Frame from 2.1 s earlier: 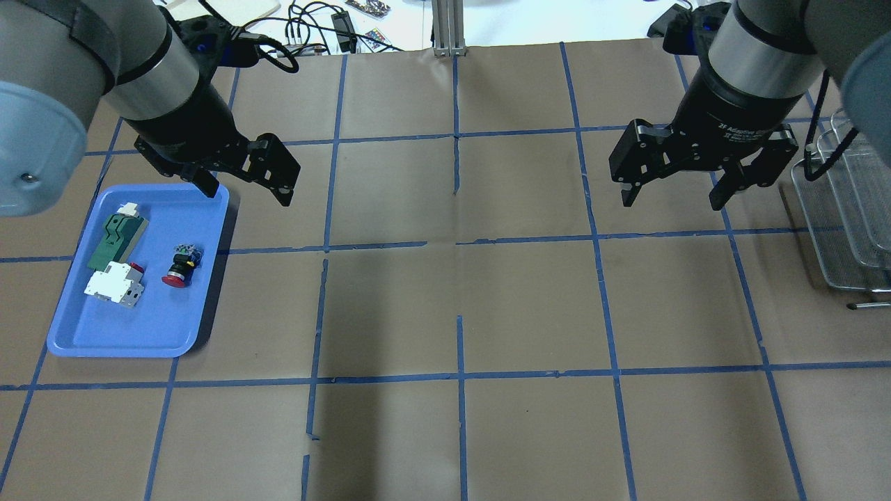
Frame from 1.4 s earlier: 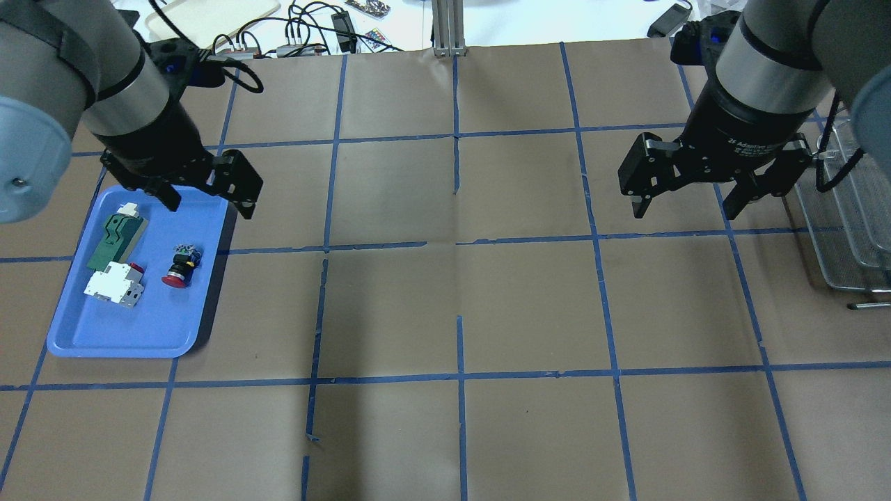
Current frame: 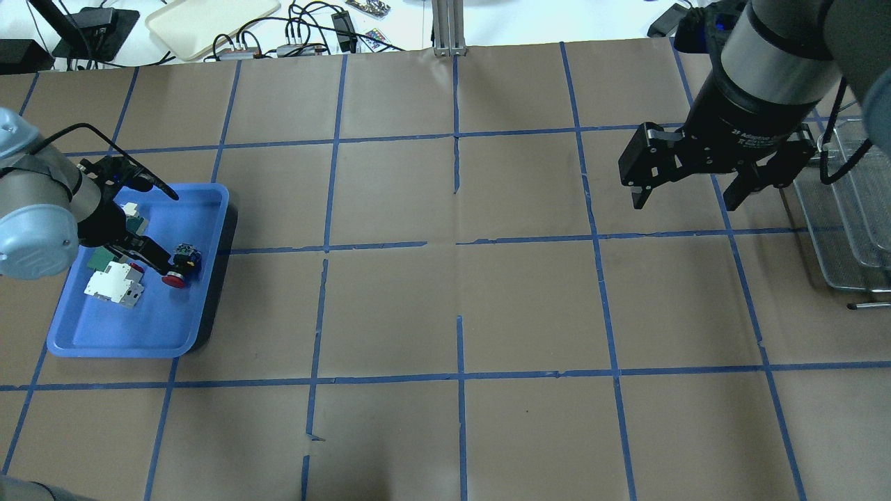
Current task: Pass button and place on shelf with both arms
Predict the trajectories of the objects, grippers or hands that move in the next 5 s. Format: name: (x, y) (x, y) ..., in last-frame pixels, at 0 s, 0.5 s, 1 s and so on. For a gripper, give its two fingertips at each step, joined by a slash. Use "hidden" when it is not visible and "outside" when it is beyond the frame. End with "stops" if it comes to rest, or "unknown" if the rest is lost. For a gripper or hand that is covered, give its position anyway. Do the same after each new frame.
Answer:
red and black push button: (181, 266) (181, 266) (181, 264) (186, 252) (220, 218) (303, 177) (412, 166) (510, 157) (550, 153) (557, 152) (559, 148)
robot's left gripper: (133, 258)/(173, 274) (152, 265)/(186, 283) (161, 271)/(186, 284) (167, 266)/(180, 275) (205, 218)/(213, 233) (304, 182)/(307, 202) (417, 182)/(420, 204) (495, 158)/(498, 184) (530, 160)/(534, 187) (535, 156)/(539, 183) (535, 152)/(539, 179)
robot's right gripper: (643, 200)/(729, 202) (642, 197)/(727, 198) (634, 195)/(716, 198) (625, 194)/(705, 199) (607, 181)/(685, 200) (596, 136)/(654, 187) (584, 110)/(622, 176) (569, 116)/(599, 183) (582, 95)/(603, 165) (585, 105)/(604, 174) (584, 107)/(602, 174)

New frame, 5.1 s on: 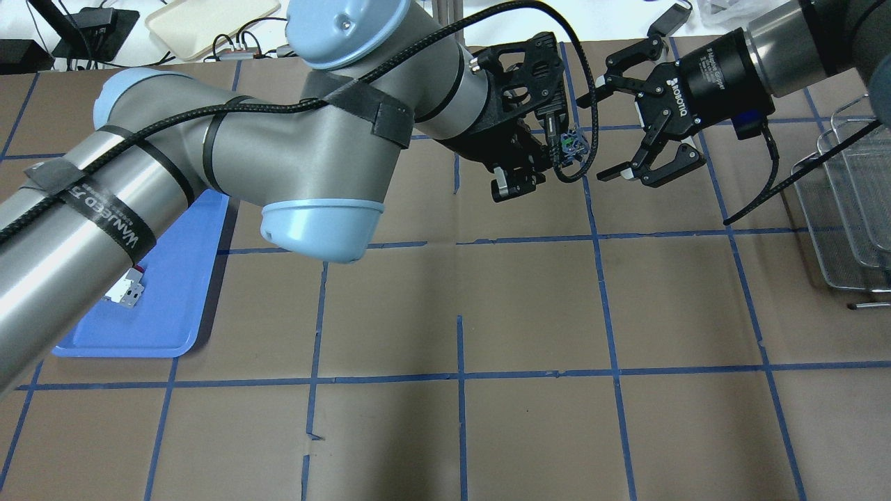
red and black push button: (560, 147) (559, 147) (559, 147) (558, 146) (557, 146) (555, 146) (555, 146) (553, 147) (557, 149) (596, 158) (712, 169)
robot's left gripper: (535, 151)/(539, 179) (535, 150)/(538, 178) (535, 148)/(539, 176) (535, 148)/(538, 176) (534, 149)/(538, 176) (533, 149)/(537, 176) (533, 149)/(537, 176) (527, 134)/(535, 189) (515, 124)/(526, 189) (441, 121)/(458, 181) (332, 122)/(358, 176)
robot's right gripper: (582, 107)/(601, 175) (571, 99)/(588, 169) (558, 104)/(576, 173) (552, 110)/(570, 176) (550, 119)/(566, 175) (548, 136)/(557, 168) (548, 136)/(557, 168) (549, 135)/(558, 168) (553, 134)/(561, 166) (593, 146)/(607, 176) (699, 154)/(722, 178)

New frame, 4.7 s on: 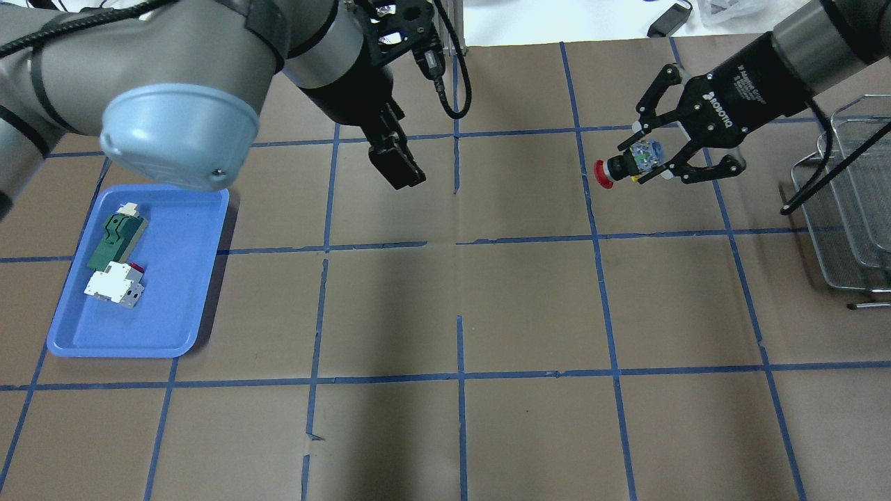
red and black push button: (628, 164) (768, 172) hidden hidden hidden hidden hidden hidden hidden hidden hidden
robot's left gripper: (398, 122)/(418, 179) (305, 127)/(335, 178) (261, 131)/(305, 170) (220, 137)/(283, 159) (214, 155)/(285, 158) (228, 173)/(299, 160) (208, 189)/(283, 177) (204, 181)/(279, 169) (196, 170)/(269, 156) stops
robot's right gripper: (628, 150)/(645, 178) (758, 161)/(788, 180) outside outside outside outside outside outside (846, 156)/outside (681, 171)/(760, 172) (638, 204)/(718, 203)

